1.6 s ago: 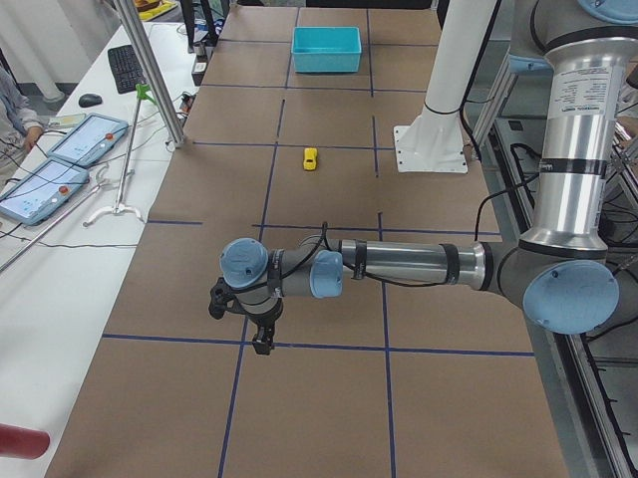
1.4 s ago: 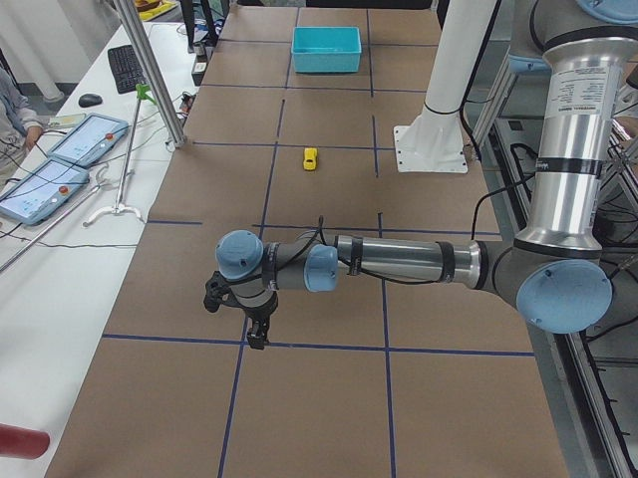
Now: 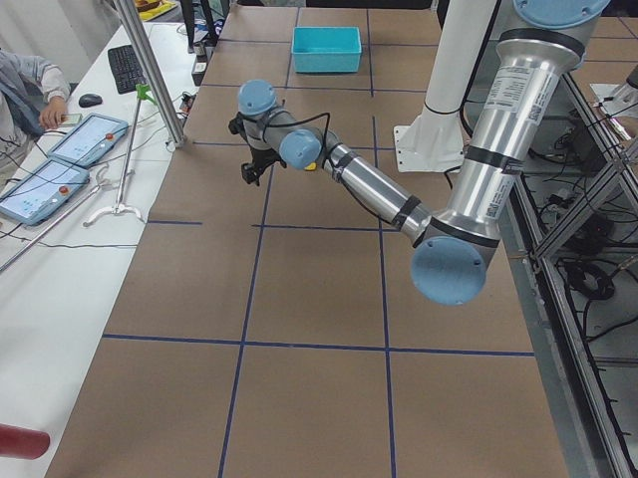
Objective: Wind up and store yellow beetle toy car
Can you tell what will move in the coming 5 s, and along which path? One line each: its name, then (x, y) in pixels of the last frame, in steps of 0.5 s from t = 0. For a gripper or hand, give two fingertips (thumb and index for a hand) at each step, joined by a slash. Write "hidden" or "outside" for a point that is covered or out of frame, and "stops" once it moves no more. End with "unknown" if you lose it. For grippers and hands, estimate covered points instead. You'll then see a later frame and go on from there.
human hand: (41, 122)/(46, 127) (22, 98)/(17, 103) (12, 115)/(5, 120) (10, 118)/(3, 123) (9, 118)/(3, 123) (9, 118)/(3, 124) (8, 119)/(2, 124) (11, 114)/(5, 119) (46, 83)/(47, 88) (81, 54)/(88, 59) (97, 40)/(103, 46)
robot's left gripper: (257, 185)/(282, 168) (286, 135)/(310, 126) (295, 118)/(318, 114) (294, 138)/(317, 138) (298, 158)/(321, 156) (297, 158)/(319, 158) (299, 158)/(320, 158) (305, 157)/(316, 157) (305, 149)/(315, 149) stops

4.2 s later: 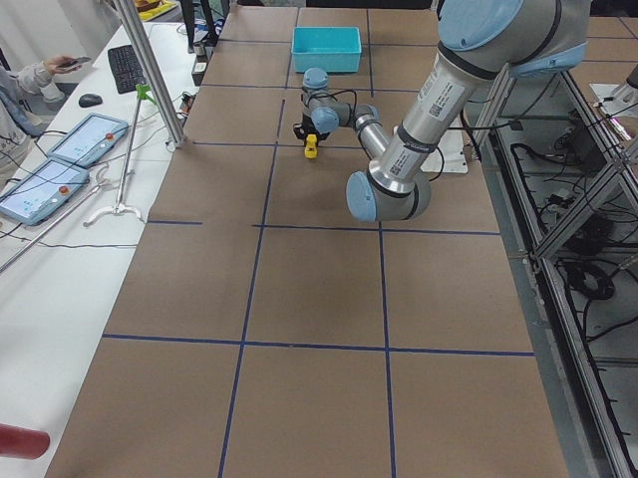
yellow beetle toy car: (311, 146) (312, 148) (312, 151) (313, 152) (313, 153) (313, 153) (313, 153) (313, 155) (313, 156) stops
human hand: (73, 61)/(80, 66) (89, 47)/(95, 53) (102, 35)/(108, 41) (86, 41)/(91, 45) outside outside outside outside outside outside outside
robot's left gripper: (305, 145)/(316, 145) (306, 147)/(317, 147) (306, 148)/(317, 149) (308, 150)/(318, 151) (308, 151)/(318, 151) (308, 151)/(318, 151) (307, 151)/(318, 152) (307, 152)/(317, 152) (307, 154)/(318, 155) (308, 158)/(318, 158) (308, 160)/(319, 160)

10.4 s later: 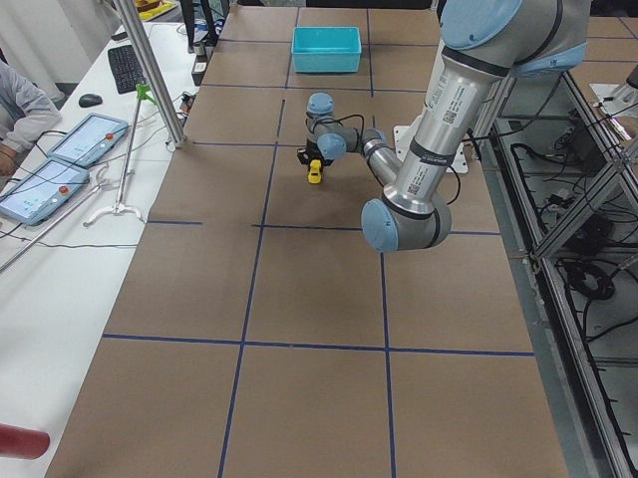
yellow beetle toy car: (315, 171) (316, 173) hidden hidden hidden (318, 91) stops
robot's left gripper: (309, 170)/(320, 171) (310, 171)/(321, 172) (306, 168)/(326, 169) (305, 167)/(327, 168) (305, 167)/(328, 168) (305, 167)/(328, 169) (297, 166)/(321, 167) (279, 171)/(304, 171) (245, 197)/(272, 190) (223, 236)/(248, 219) (216, 313)/(235, 282)
robot's right gripper: outside outside outside outside outside outside (291, 21)/(288, 12) (292, 20)/(282, 13) (311, 39)/(292, 34) (324, 68)/(305, 65) (325, 77)/(306, 76)

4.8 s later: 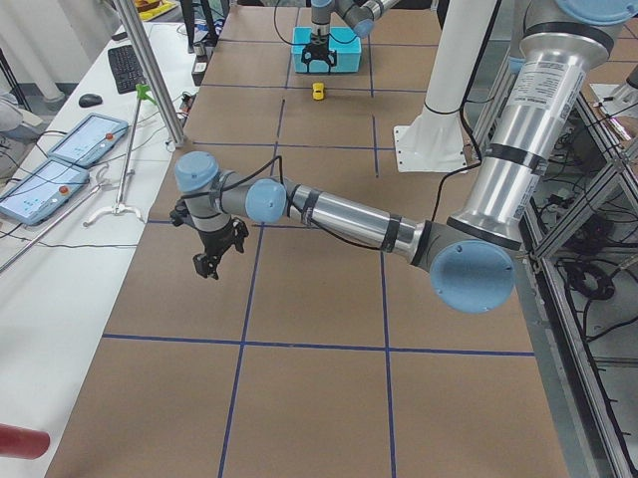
yellow beetle toy car: (318, 91) (318, 91) (318, 91) (317, 89) (314, 82) (311, 76) (315, 55) (320, 38) (319, 42) (318, 47) (319, 49)
robot's left gripper: (216, 278)/(239, 254) (229, 355)/(239, 317) (241, 375)/(242, 335) (240, 374)/(241, 334) (239, 371)/(239, 330) (239, 371)/(239, 331) (241, 373)/(240, 333) (243, 373)/(242, 333) (245, 374)/(244, 334) stops
robot's right gripper: (327, 74)/(307, 72) (324, 81)/(305, 79) (324, 84)/(305, 82) (325, 86)/(307, 85) (324, 89)/(307, 88) (317, 85)/(307, 84) (317, 50)/(308, 49) (323, 30)/(314, 29) (316, 40)/(308, 40) (320, 48)/(311, 49) (323, 48)/(311, 49)

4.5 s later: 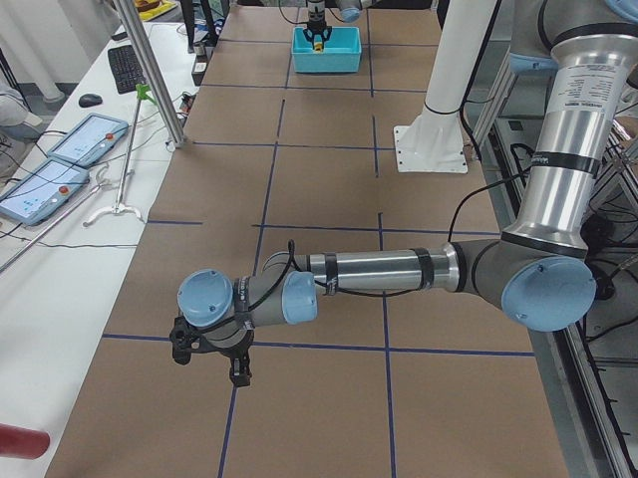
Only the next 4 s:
robot's left gripper: (248, 376)/(246, 336) (248, 376)/(246, 336) (249, 377)/(247, 337) (252, 379)/(250, 339) (251, 378)/(249, 338) (250, 376)/(248, 336) (249, 372)/(249, 332) (249, 366)/(250, 328) (247, 362)/(248, 324)
robot's right gripper: (320, 48)/(312, 49) (323, 48)/(311, 49) (323, 41)/(306, 41) (320, 16)/(303, 10) (313, 10)/(306, 2) (314, 3)/outside outside stops

